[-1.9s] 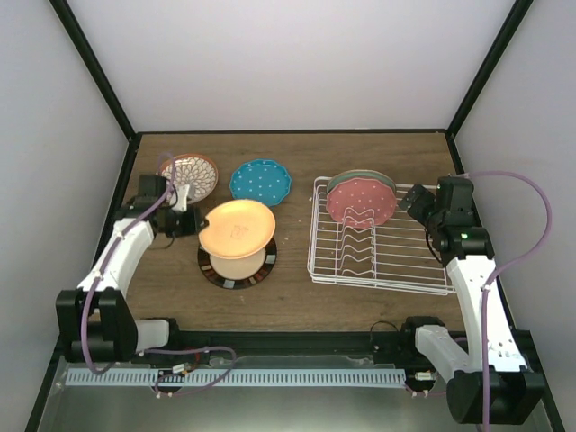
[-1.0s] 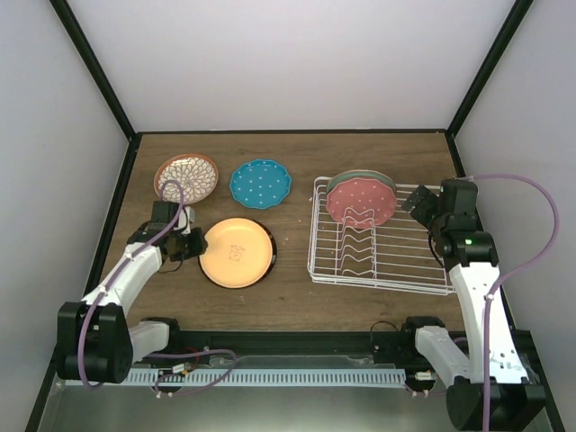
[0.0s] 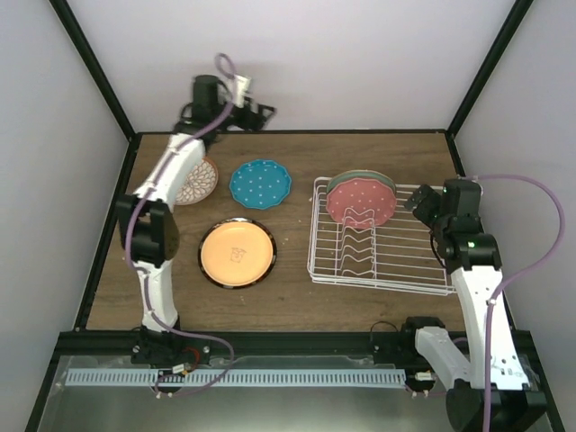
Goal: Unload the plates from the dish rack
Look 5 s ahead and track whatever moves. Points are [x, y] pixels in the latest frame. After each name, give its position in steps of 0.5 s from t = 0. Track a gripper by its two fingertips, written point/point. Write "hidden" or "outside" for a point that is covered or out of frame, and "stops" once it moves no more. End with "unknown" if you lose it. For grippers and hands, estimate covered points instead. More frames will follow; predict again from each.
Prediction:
pink polka-dot plate: [361, 203] [361, 203] [361, 203] [361, 203] [361, 203] [363, 203] [367, 201] [367, 195] [370, 186] [376, 173] [363, 145]
robot's left gripper: [251, 100]/[274, 109] [343, 170]/[350, 195] [349, 173]/[353, 190] [350, 174]/[354, 188] [351, 177]/[353, 187] [353, 178]/[354, 181] [360, 178]/[361, 181] [358, 176]/[358, 178] [360, 167]/[361, 169] [364, 152]/[365, 154] [354, 126]/[355, 128]
robot's right gripper: [416, 191]/[445, 213] [420, 194]/[449, 217] [421, 196]/[450, 218] [422, 196]/[451, 220] [422, 198]/[451, 221] [428, 199]/[457, 223] [429, 202]/[458, 226] [426, 199]/[454, 223] [424, 197]/[453, 221] stops

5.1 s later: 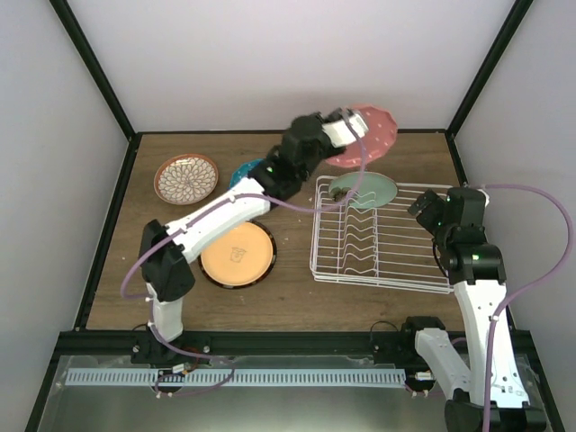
pink polka-dot plate: [360, 137] [262, 99] [258, 163] [261, 177] stops
robot's left gripper: [337, 109]/[339, 111] [230, 81]/[232, 82] [227, 156]/[228, 155] [233, 173]/[234, 172] [231, 177]/[235, 176] [222, 176]/[244, 169] [218, 103]/[242, 99] [329, 141]/[337, 161] [350, 153]/[353, 175] [359, 170]/[360, 174] [361, 170]/[361, 172]
robot's right gripper: [420, 196]/[448, 220] [416, 196]/[444, 219] [416, 195]/[444, 218] [419, 198]/[447, 222] [422, 203]/[450, 228] [424, 204]/[450, 231] [424, 205]/[449, 231] [426, 207]/[451, 234] stops

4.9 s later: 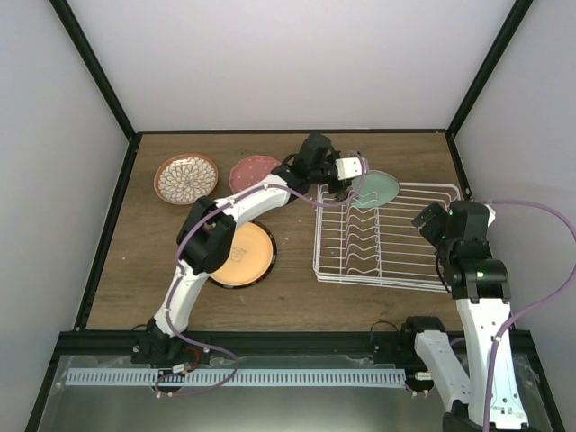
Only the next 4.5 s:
green plate with flower: [366, 189] [370, 176] [332, 129] [229, 125] [235, 201] [239, 239] [238, 243] [235, 249] stops
robot's left gripper: [361, 169]/[361, 172] [361, 159]/[361, 162] [349, 126]/[350, 128] [202, 112]/[205, 112] [213, 215]/[215, 214] [214, 229]/[216, 228] [214, 232]/[220, 229] [207, 241]/[226, 231] [197, 220]/[224, 213] [192, 216]/[220, 210]
robot's right gripper: [425, 209]/[453, 234] [424, 207]/[451, 233] [423, 207]/[451, 232] [419, 203]/[446, 228] [410, 197]/[436, 219] [408, 197]/[435, 218] [410, 197]/[437, 219] [409, 197]/[436, 219] [407, 197]/[435, 218] [398, 199]/[426, 217]

